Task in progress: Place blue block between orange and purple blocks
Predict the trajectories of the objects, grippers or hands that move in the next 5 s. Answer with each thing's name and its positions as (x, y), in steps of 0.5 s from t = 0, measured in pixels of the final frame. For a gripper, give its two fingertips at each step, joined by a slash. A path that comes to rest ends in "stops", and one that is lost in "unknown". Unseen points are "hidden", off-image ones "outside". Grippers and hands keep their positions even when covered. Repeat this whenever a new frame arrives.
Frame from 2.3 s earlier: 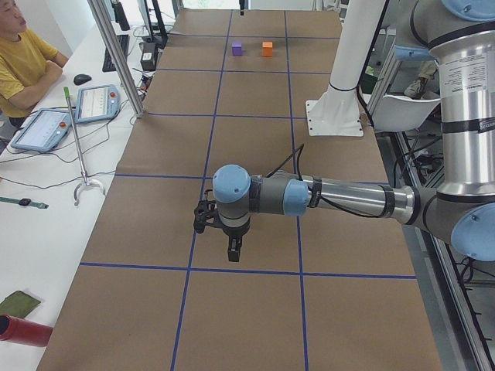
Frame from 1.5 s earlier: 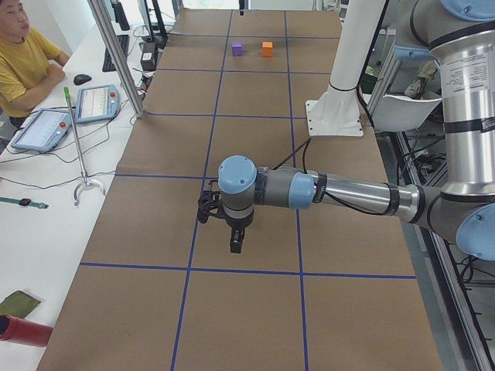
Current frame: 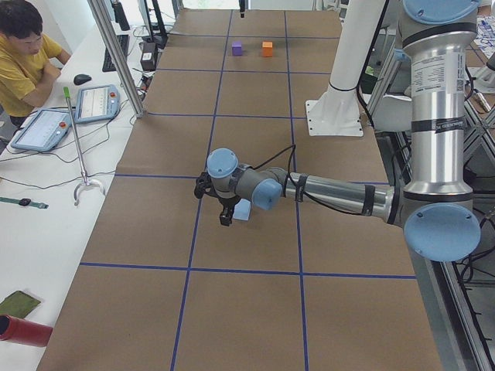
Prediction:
light blue block: (242, 209) (242, 209) (242, 209) (242, 210) (242, 210) (240, 196) (237, 147) (237, 110) (242, 94) (246, 86) (247, 88)
robot's left gripper: (229, 222)/(237, 200) (232, 208)/(240, 190) (237, 213)/(243, 195) (239, 220)/(245, 202) (240, 221)/(245, 204) (241, 203)/(242, 191) (232, 153)/(232, 141) (237, 111)/(236, 102) (242, 91)/(242, 84) (249, 89)/(248, 81) (248, 84)/(247, 73)

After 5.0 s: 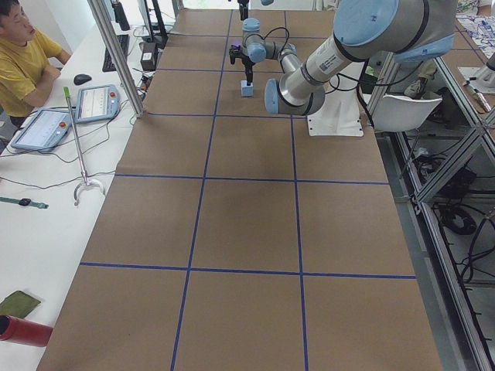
light blue block: (247, 88) (247, 88) (247, 88) hidden hidden hidden hidden hidden hidden (251, 45) (252, 45)
robot's left gripper: (249, 85)/(247, 74) (239, 82)/(237, 70) (225, 104)/(224, 90) (222, 119)/(221, 105) (222, 124)/(221, 109) (222, 125)/(222, 110) (222, 125)/(222, 111) (223, 127)/(222, 113) (223, 128)/(222, 113) (224, 125)/(223, 111) (224, 124)/(223, 109)
robot's right gripper: (245, 25)/(243, 20) (241, 29)/(238, 24) (232, 52)/(232, 45) (240, 78)/(239, 70) (244, 85)/(243, 76) (246, 89)/(244, 80) (246, 93)/(244, 84) (244, 88)/(244, 82) (244, 61)/(244, 56) (251, 47)/(251, 41) (252, 47)/(252, 42)

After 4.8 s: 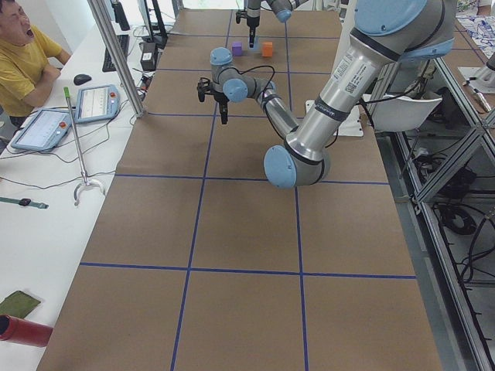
robot's left gripper: (224, 124)/(223, 109) (225, 124)/(223, 110) (225, 124)/(224, 110) (225, 124)/(223, 110) (225, 123)/(223, 109) (225, 123)/(223, 108) (225, 122)/(223, 108) (225, 137)/(227, 121) (198, 183)/(207, 164) (177, 232)/(190, 209) (176, 242)/(189, 218)
robot's right gripper: (252, 47)/(252, 41) (252, 48)/(252, 43) (249, 52)/(249, 47) (249, 52)/(249, 47) (249, 52)/(250, 47) (248, 51)/(249, 44) (250, 44)/(251, 37) (247, 25)/(247, 18) (241, 12)/(240, 5) (239, 10)/(238, 3) (236, 9)/(235, 2)

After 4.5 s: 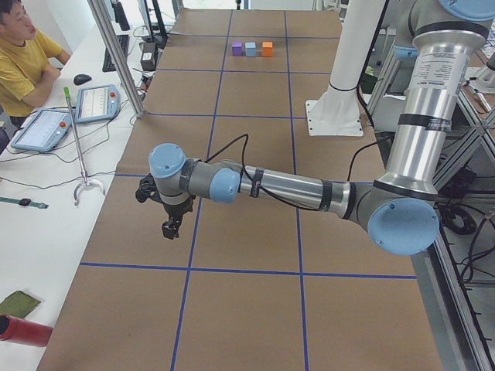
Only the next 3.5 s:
robot's left gripper: (176, 234)/(190, 211) (177, 243)/(189, 218) (178, 246)/(191, 221) (181, 248)/(193, 223) (190, 248)/(201, 222) (199, 258)/(209, 232) (202, 259)/(208, 232) (205, 262)/(213, 235)

